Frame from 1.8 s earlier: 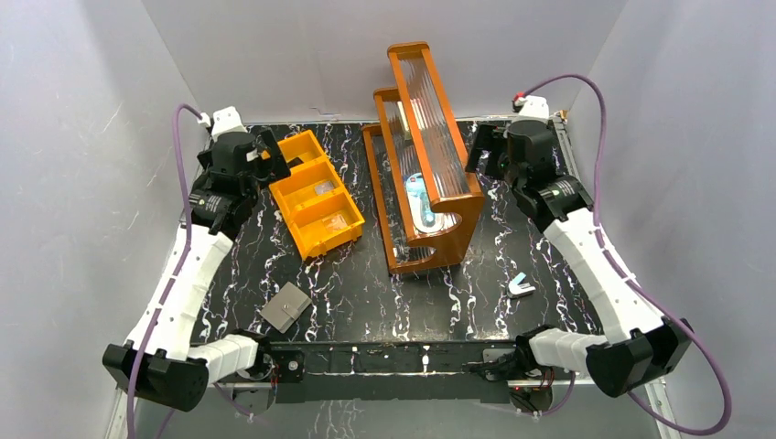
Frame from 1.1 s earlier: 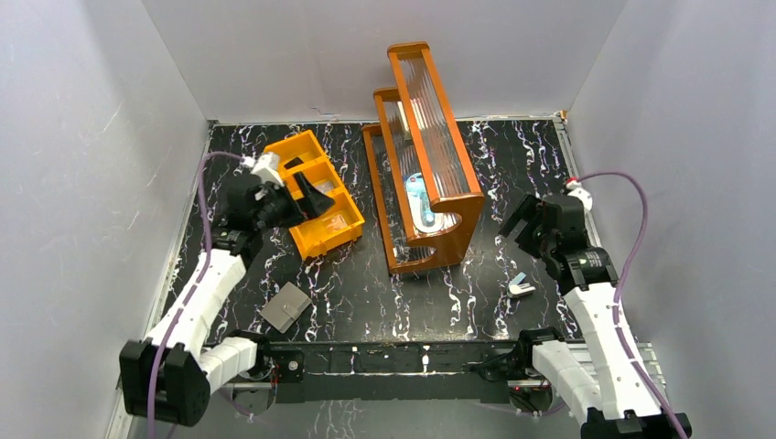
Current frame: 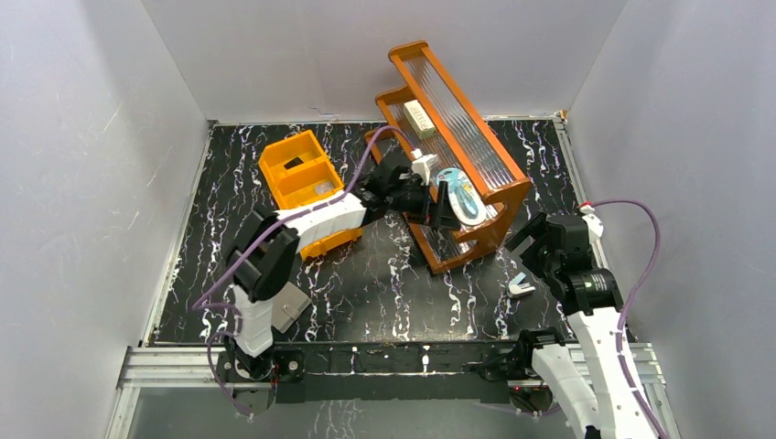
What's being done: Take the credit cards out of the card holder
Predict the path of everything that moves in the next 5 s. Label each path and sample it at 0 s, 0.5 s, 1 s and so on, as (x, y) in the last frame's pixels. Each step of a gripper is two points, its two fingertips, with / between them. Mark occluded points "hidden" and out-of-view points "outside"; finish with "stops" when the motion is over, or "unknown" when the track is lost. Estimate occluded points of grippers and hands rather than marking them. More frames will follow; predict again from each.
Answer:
orange wooden shelf rack: (449, 164) (447, 164) (446, 164) (442, 154) (440, 149) (440, 148) (457, 144) (476, 143) (481, 143) (482, 143) (490, 137)
robot's left gripper: (440, 225)/(461, 227) (431, 223)/(456, 227) (394, 214)/(425, 221) (354, 215)/(387, 219) (342, 228)/(375, 232) (341, 228)/(375, 230) (340, 228)/(374, 230) (339, 230)/(373, 232) (328, 225)/(364, 226) (289, 224)/(326, 215) (284, 238)/(318, 226)
robot's right gripper: (510, 240)/(537, 264) (487, 236)/(511, 255) (470, 242)/(490, 258) (491, 220)/(515, 242) (494, 193)/(518, 215) (483, 195)/(505, 216) (527, 181)/(553, 204) (554, 176)/(578, 202) (491, 204)/(510, 222) (465, 200)/(494, 211) (515, 187)/(544, 200)

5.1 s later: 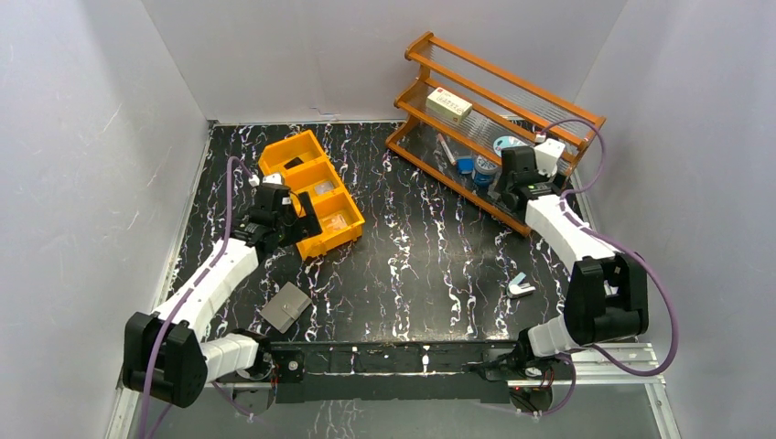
yellow three-compartment bin: (312, 194) (313, 195) (330, 208) (353, 217) (353, 217) (354, 217) (360, 217) (365, 216) stops
grey card holder: (285, 307) (285, 307) (285, 307) (285, 307) (285, 307) (287, 306) (297, 305) (307, 304) (326, 308) (338, 313) (349, 314)
robot's left gripper: (283, 238)/(318, 226) (316, 240)/(346, 235) (380, 235)/(406, 233) (404, 228)/(431, 228) (303, 220)/(338, 211) (259, 273)/(293, 252) (256, 304)/(287, 281) (284, 295)/(316, 278) (323, 300)/(352, 287) (308, 295)/(342, 285) (335, 312)/(359, 303)
robot's right gripper: (514, 187)/(543, 201) (482, 191)/(510, 204) (459, 224)/(482, 240) (458, 226)/(481, 244) (408, 209)/(436, 217) (423, 217)/(453, 220) (424, 199)/(455, 203) (422, 243)/(449, 251) (401, 281)/(423, 289) (388, 297)/(409, 306) (380, 308)/(400, 317)

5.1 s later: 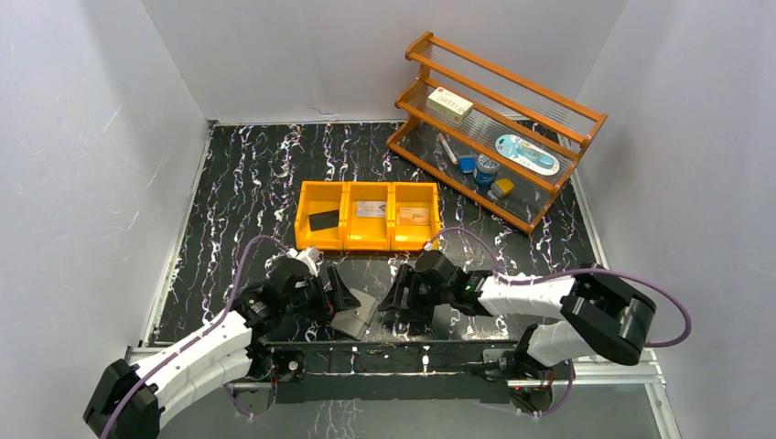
grey card holder: (354, 314) (359, 313) (360, 312) (361, 312) (361, 312) (367, 312) (373, 313) stops
robot's left gripper: (336, 312)/(359, 304) (346, 315)/(359, 311) (342, 320)/(352, 317) (342, 320)/(351, 317) (342, 320)/(350, 317) (343, 320)/(349, 317) (343, 320)/(349, 317) (342, 318)/(357, 313) stops
robot's right gripper: (380, 308)/(400, 317) (366, 304)/(382, 308) (371, 300)/(390, 301) (357, 307)/(371, 306) (359, 308)/(371, 307) (363, 307)/(369, 306) (374, 306)/(374, 306) (368, 305)/(375, 304) (374, 306)/(384, 304) (375, 310)/(387, 308) (382, 309)/(382, 309)

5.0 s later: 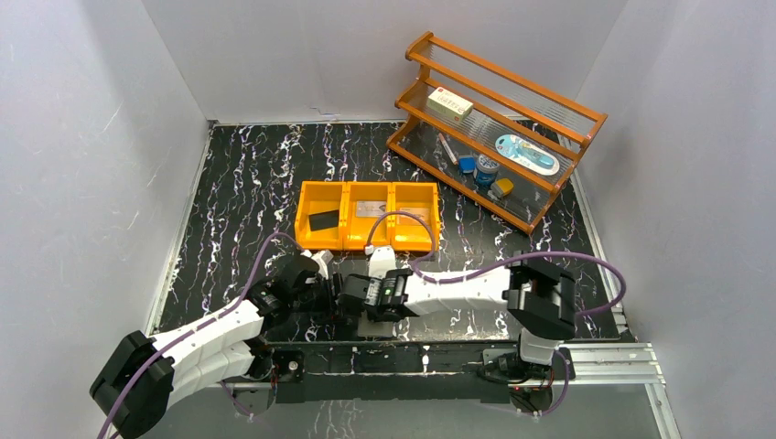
grey card holder: (376, 313) (372, 312) (372, 312) (372, 311) (370, 309) (362, 305) (362, 301) (372, 299) stops
robot's left gripper: (346, 317)/(359, 314) (344, 317)/(359, 314) (343, 317)/(359, 313) (342, 316)/(358, 313) (327, 297)/(347, 293) (310, 291)/(332, 284) (335, 291)/(356, 287) (350, 293)/(369, 291) (356, 291)/(375, 290) (378, 295)/(390, 294) (386, 305)/(396, 306)
robot's right gripper: (381, 309)/(381, 309) (398, 304)/(399, 304) (395, 304)/(401, 305) (396, 310)/(398, 311) (382, 295)/(383, 295) (360, 289)/(361, 289) (405, 294)/(407, 294) (410, 297)/(413, 298) (410, 298)/(413, 299) (408, 296)/(415, 299) (407, 278)/(416, 281)

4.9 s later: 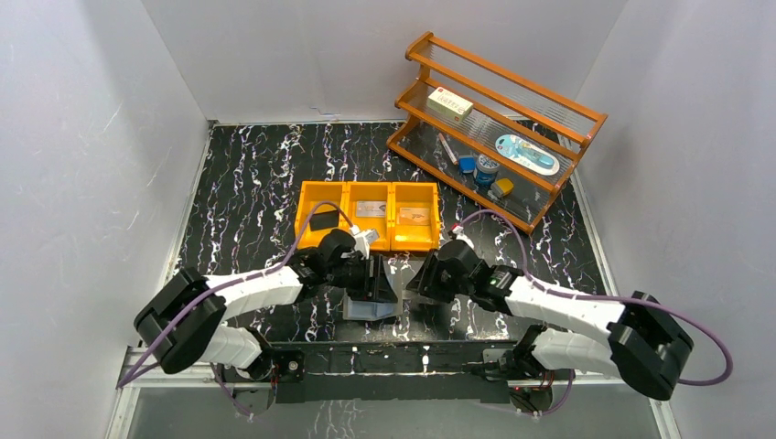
grey card holder: (372, 298) (374, 299) (376, 300) (381, 300) (390, 300) (392, 300) (391, 300) (390, 300) (389, 300) (390, 300) (396, 300)
robot's left gripper: (385, 300)/(397, 300) (381, 309)/(391, 309) (372, 303)/(384, 304) (358, 301)/(374, 303) (361, 301)/(377, 302) (375, 304)/(389, 305) (366, 299)/(383, 300) (367, 298)/(384, 300) (360, 287)/(380, 288) (371, 289)/(389, 290) (388, 295)/(401, 297)
robot's right gripper: (408, 286)/(421, 291) (393, 274)/(397, 276) (392, 292)/(396, 293) stops

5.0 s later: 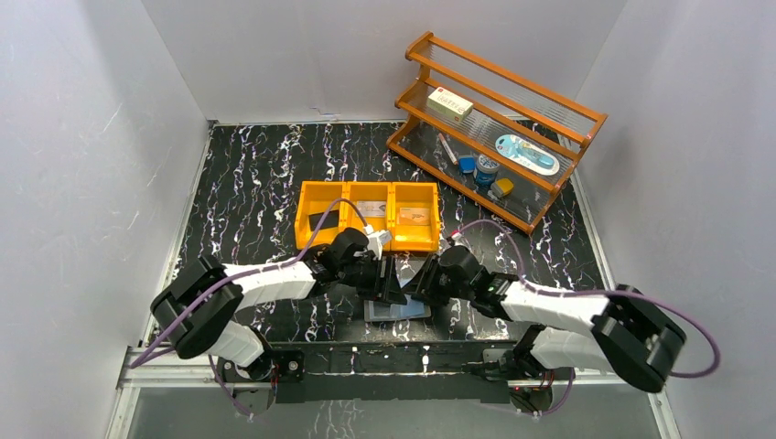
robot's left gripper: (394, 300)/(407, 301) (400, 294)/(415, 295) (397, 296)/(412, 296) (343, 275)/(368, 272) (310, 277)/(338, 267) (312, 279)/(340, 269) (323, 280)/(351, 272) (347, 281)/(370, 277) (362, 286)/(382, 282) stops
robot's right gripper: (403, 289)/(412, 295) (431, 276)/(440, 282) (425, 280)/(430, 283) (395, 273)/(410, 276) (375, 289)/(399, 289) (379, 291)/(390, 291) (385, 292)/(385, 292) stops

